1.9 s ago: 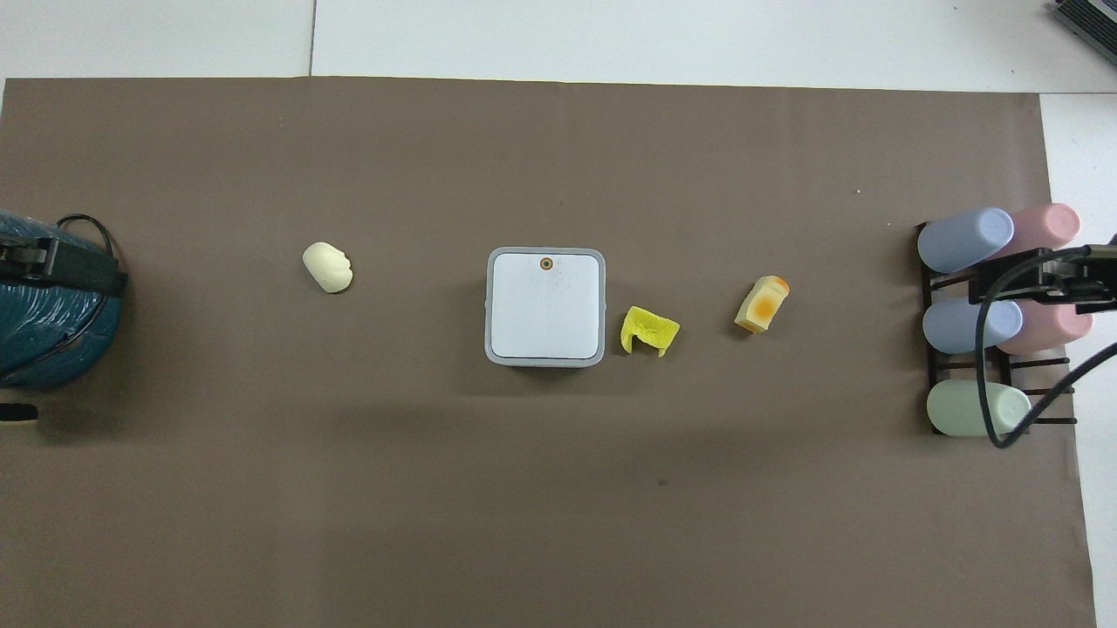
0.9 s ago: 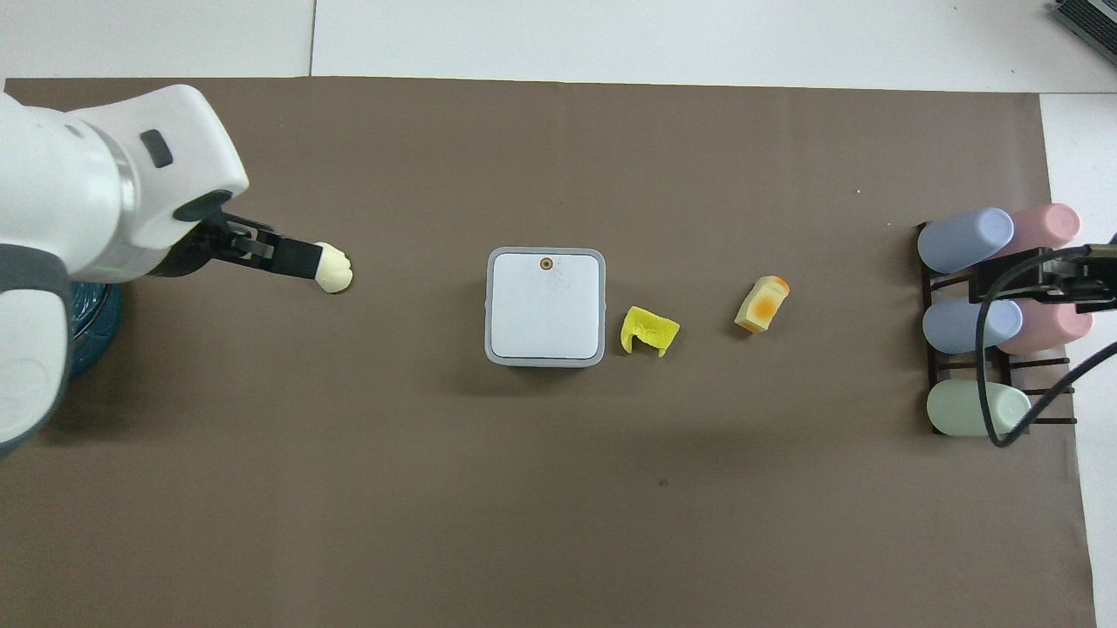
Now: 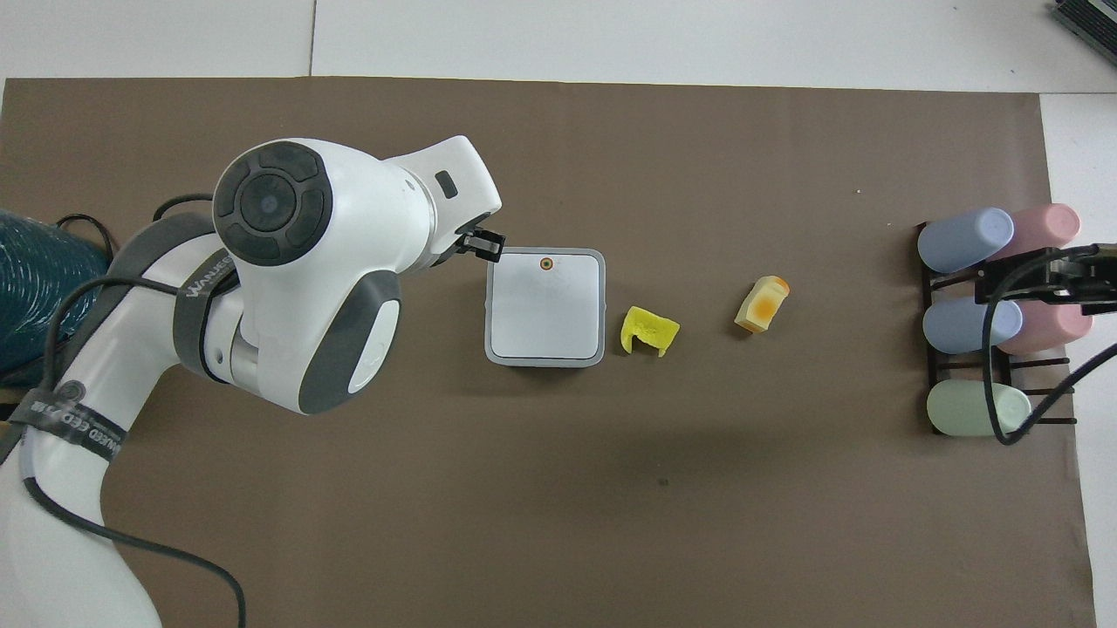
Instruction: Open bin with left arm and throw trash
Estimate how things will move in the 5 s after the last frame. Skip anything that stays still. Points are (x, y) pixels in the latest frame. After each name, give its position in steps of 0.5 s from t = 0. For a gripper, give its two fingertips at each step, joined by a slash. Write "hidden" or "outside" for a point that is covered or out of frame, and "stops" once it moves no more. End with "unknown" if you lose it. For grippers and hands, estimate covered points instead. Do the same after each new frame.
white bin lid: (545, 307) (545, 307) (545, 307) (545, 323) (545, 344) stops
yellow-orange bread piece: (761, 304) (761, 304) (761, 304) (761, 304) (761, 304) (761, 304) (769, 294) (735, 270) (624, 268) (558, 298) (563, 315)
robot's left gripper: (481, 236)/(446, 225) (512, 235)/(511, 235) (529, 249)/(528, 249) (530, 264)/(529, 264) (420, 290)/(419, 289) (247, 313)/(206, 310) (176, 303)/(83, 300) (194, 279)/(106, 276) (199, 253)/(116, 235) (262, 229)/(190, 223) (325, 236)/(262, 235)
robot's right gripper: (1084, 301)/(984, 291) (1077, 302)/(979, 291) (977, 275)/(896, 266) (850, 270)/(779, 264) (818, 279)/(753, 274) (796, 303)/(741, 298) (771, 299)/(762, 298) (775, 250)/(769, 249) (631, 255)/(625, 252) (556, 293)/(552, 290) (580, 305)/(530, 279)

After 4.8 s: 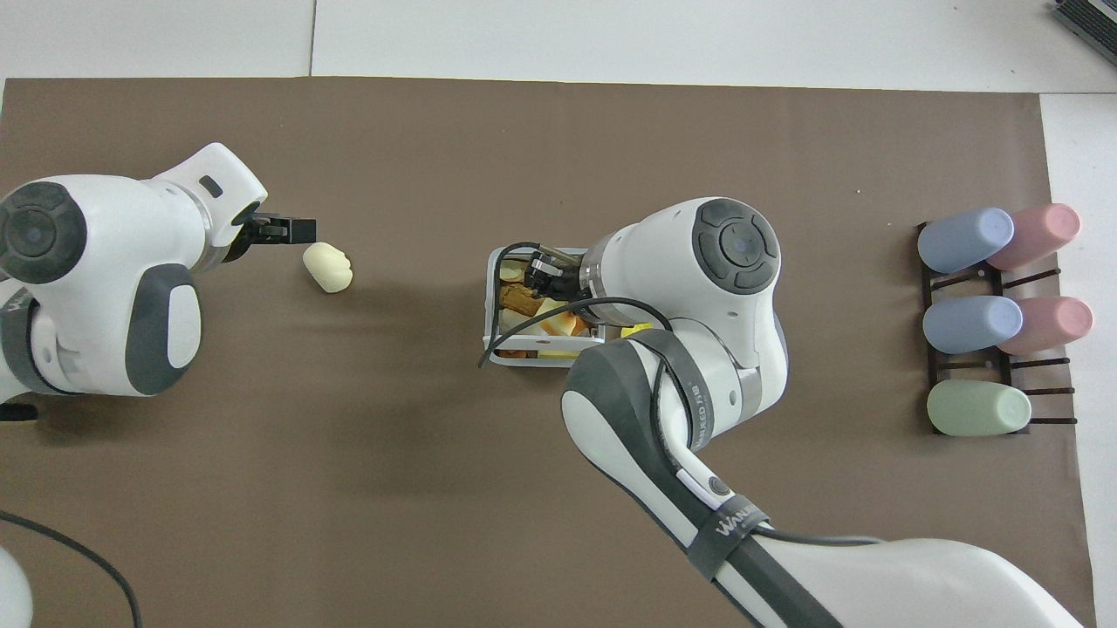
cream-white lump: (326, 267) (330, 269) (336, 276) (361, 266) (433, 272) (498, 295) (514, 304) stops
bright yellow scrap: (649, 330) (649, 330) (649, 330) (649, 330) (649, 330) (649, 330) (657, 332) (677, 302) (671, 269) (559, 276) (541, 304)
robot's left gripper: (304, 226)/(236, 222) (337, 251)/(280, 252) (332, 263)/(318, 263) (357, 242)/(348, 242) (438, 248)/(429, 246) (512, 274)/(503, 273) (548, 270)/(484, 266) (494, 265)/(420, 265) (243, 265)/(156, 266) (90, 268)/outside (68, 235)/outside
robot's right gripper: (569, 306)/(539, 291) (589, 291)/(527, 259) (590, 287)/(523, 266) (781, 227)/(708, 222) (738, 297)/(678, 299) (710, 327)/(654, 329) (679, 333)/(660, 331) (677, 311)/(675, 310) (713, 250)/(712, 250) (573, 276)/(571, 275) (571, 307)/(535, 291)

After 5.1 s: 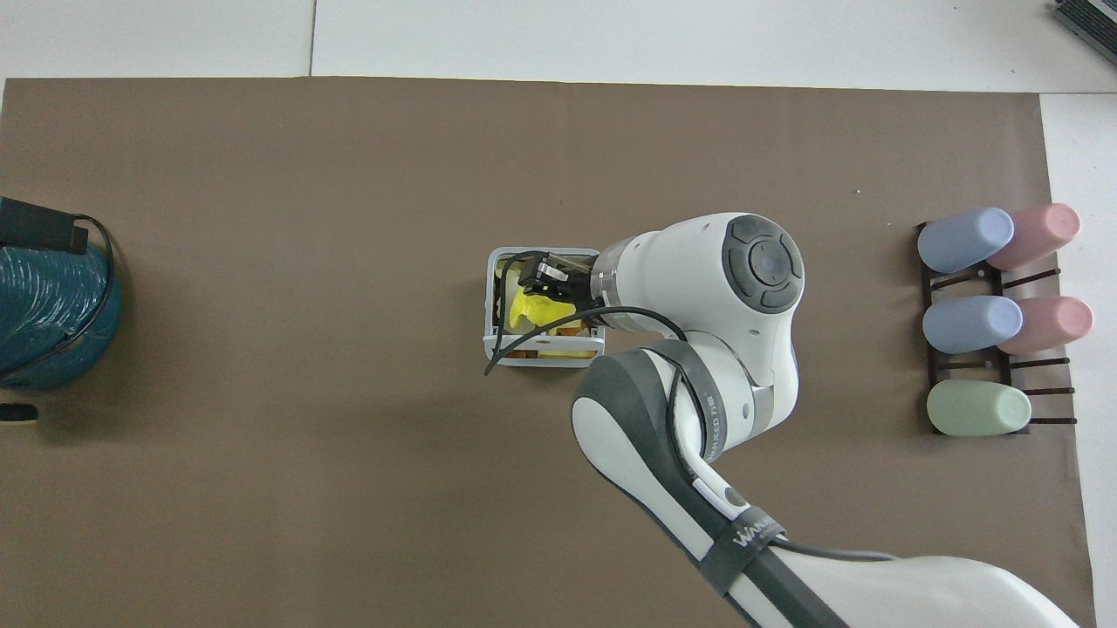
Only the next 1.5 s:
robot's left gripper: (71, 238)/outside (90, 279)/outside (99, 300)/outside (96, 300)/outside
robot's right gripper: (576, 308)/(532, 288) (714, 242)/(644, 223) (910, 238)/(824, 219) (1043, 271)/(945, 251)

